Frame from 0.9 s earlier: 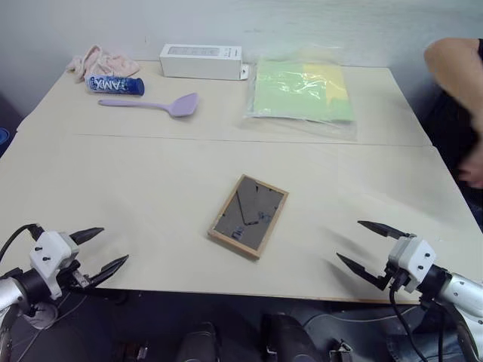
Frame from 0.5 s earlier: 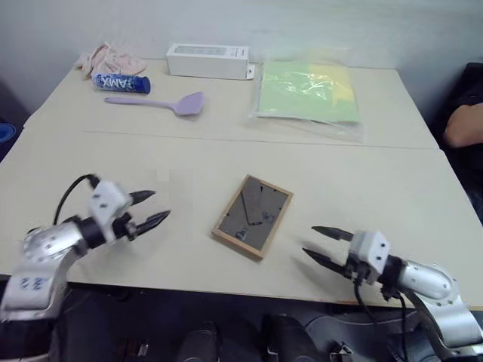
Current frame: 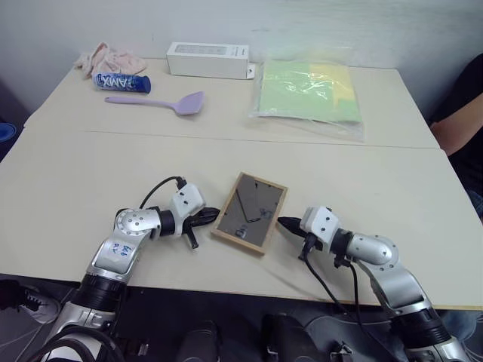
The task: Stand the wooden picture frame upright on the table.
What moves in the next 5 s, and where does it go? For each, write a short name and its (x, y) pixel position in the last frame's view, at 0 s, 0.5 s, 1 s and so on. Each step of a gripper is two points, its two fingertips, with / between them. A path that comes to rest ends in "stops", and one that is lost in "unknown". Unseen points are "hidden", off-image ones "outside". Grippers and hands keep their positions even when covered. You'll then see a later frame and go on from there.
wooden picture frame: (250, 213) (252, 213) (254, 213) (248, 210) (248, 206) (254, 203) (248, 203) (246, 203) (244, 203) (239, 200) (265, 181)
left gripper: (220, 210)/(219, 214) (204, 221)/(211, 228) (223, 226)/(221, 228) (247, 224)/(242, 228) (245, 227)/(241, 230) (245, 231)/(241, 233) (242, 228)/(239, 231) (240, 224)/(235, 227) (237, 219)/(232, 223) (232, 204)/(226, 216) (200, 192)/(207, 210)
right gripper: (278, 219)/(278, 221) (285, 219)/(285, 221) (282, 222)/(282, 225) (275, 223)/(275, 225) (285, 216)/(282, 222) (260, 186)/(250, 217) (269, 196)/(260, 237) (267, 192)/(261, 224) (264, 188)/(261, 211) (260, 183)/(260, 199) (273, 187)/(277, 193)

